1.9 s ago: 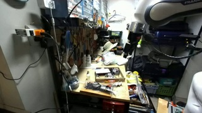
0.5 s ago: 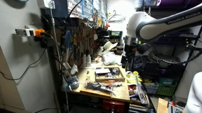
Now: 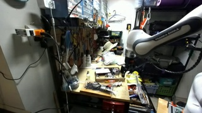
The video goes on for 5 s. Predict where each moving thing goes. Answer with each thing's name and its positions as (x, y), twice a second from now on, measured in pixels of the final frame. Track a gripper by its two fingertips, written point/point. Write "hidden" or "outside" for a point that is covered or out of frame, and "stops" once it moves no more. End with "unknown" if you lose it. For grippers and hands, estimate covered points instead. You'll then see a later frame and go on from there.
gripper: (130, 73)/(124, 77) (130, 78)/(123, 80) (130, 80)/(123, 82) (127, 81)/(120, 82) (123, 81)/(117, 81) (120, 82)/(116, 82) (119, 82)/(117, 82) (118, 82)/(117, 82) (118, 82)/(117, 82) (119, 82)/(118, 83) (121, 83)/(121, 83)

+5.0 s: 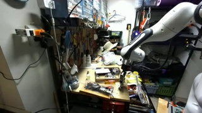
gripper: (121, 83)/(121, 83) (121, 84)/(121, 84) (122, 82)/(122, 85) (124, 77)/(123, 81) (125, 76)/(123, 83) (123, 77)/(122, 84) (121, 81)/(121, 89) (121, 83)/(121, 91) stops

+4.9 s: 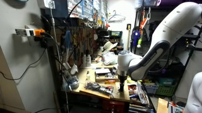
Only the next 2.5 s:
small white and metal tool: (121, 88) (119, 87) (117, 85) stops
gripper: (122, 84)/(121, 91) (121, 84)/(120, 90) (119, 84)/(120, 87) (120, 81)/(120, 87) (128, 76)/(126, 82) (133, 66)/(130, 71)

